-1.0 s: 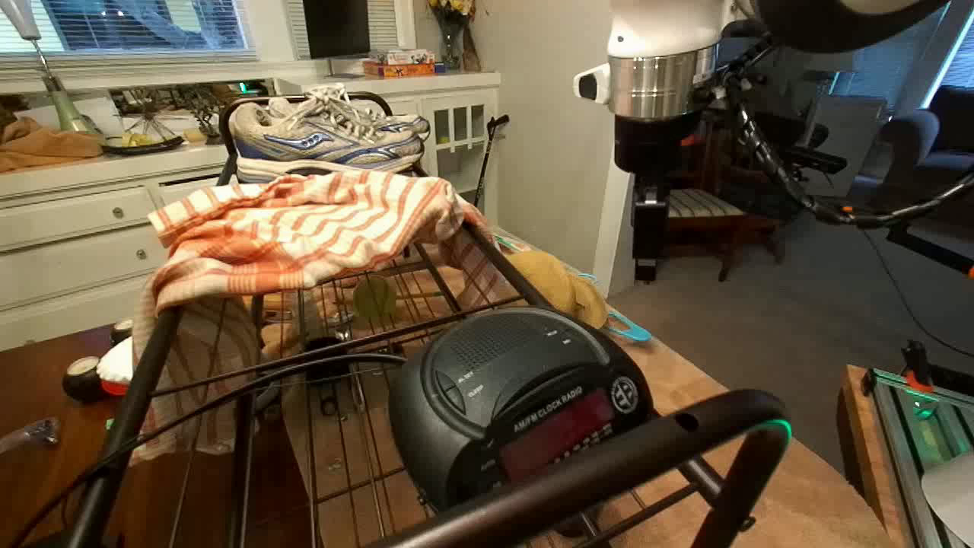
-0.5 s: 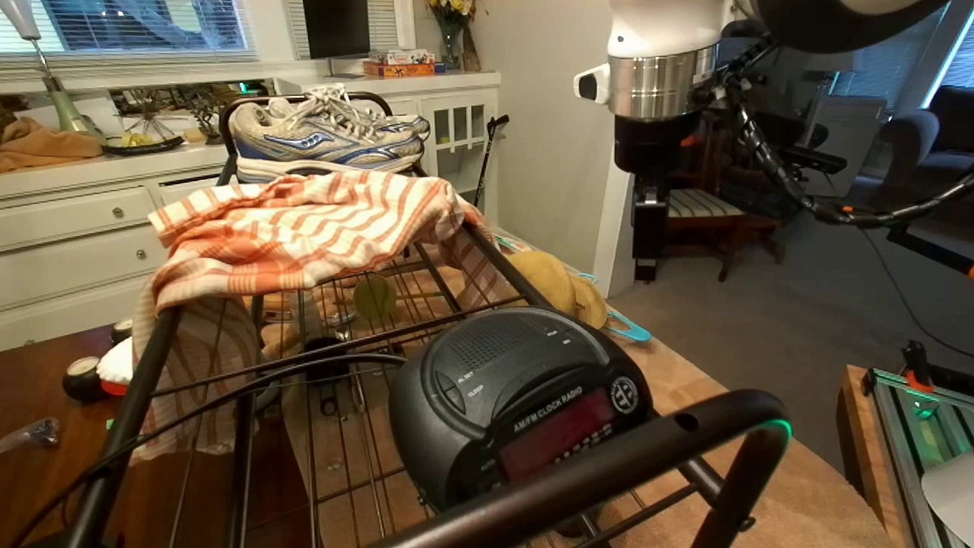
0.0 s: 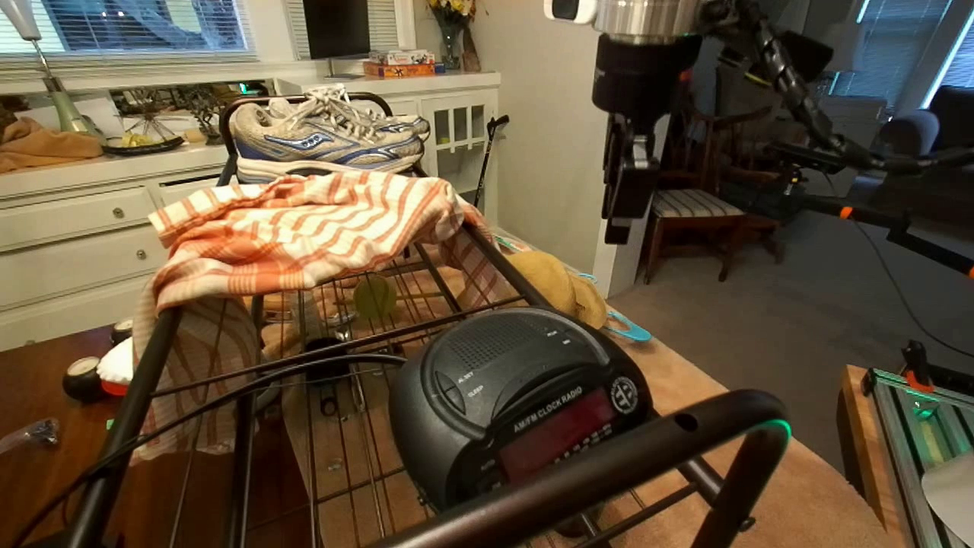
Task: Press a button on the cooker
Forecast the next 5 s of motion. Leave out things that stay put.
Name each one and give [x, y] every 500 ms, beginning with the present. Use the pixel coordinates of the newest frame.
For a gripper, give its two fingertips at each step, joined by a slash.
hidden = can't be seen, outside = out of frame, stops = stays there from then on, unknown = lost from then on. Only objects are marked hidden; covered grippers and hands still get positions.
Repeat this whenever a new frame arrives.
gripper: [611, 216]/[615, 242] [580, 195]/[580, 196] [562, 193]/[563, 193] [567, 224]/[568, 225] [571, 271]/[573, 271] [569, 296]/[570, 296] [539, 312]/[540, 312] [538, 317]/[539, 318] [538, 322]/[539, 322] [538, 324]/[540, 324] [529, 299]/[530, 299]

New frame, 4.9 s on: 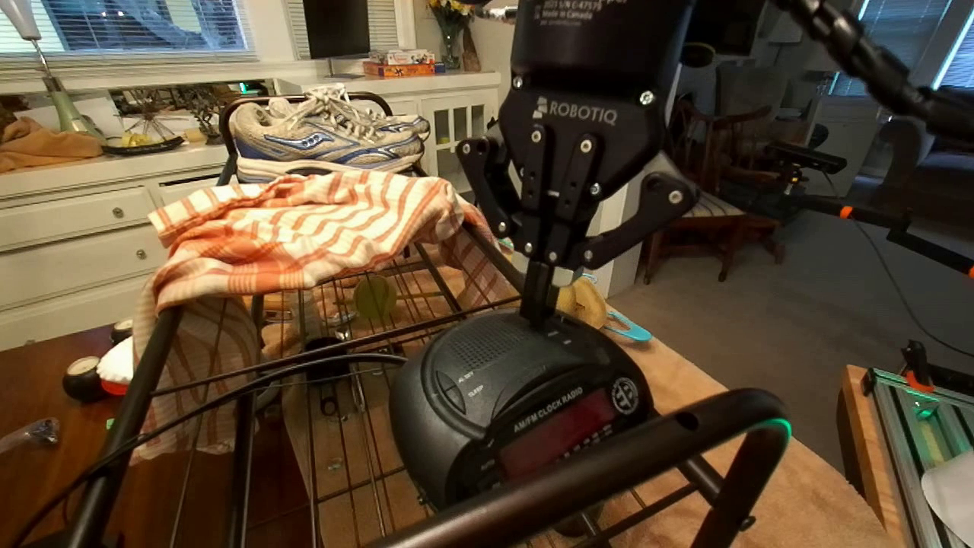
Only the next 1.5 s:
gripper: [534, 311]/[535, 312] [527, 185]/[529, 186] [576, 107]/[621, 124] [587, 79]/[638, 103]

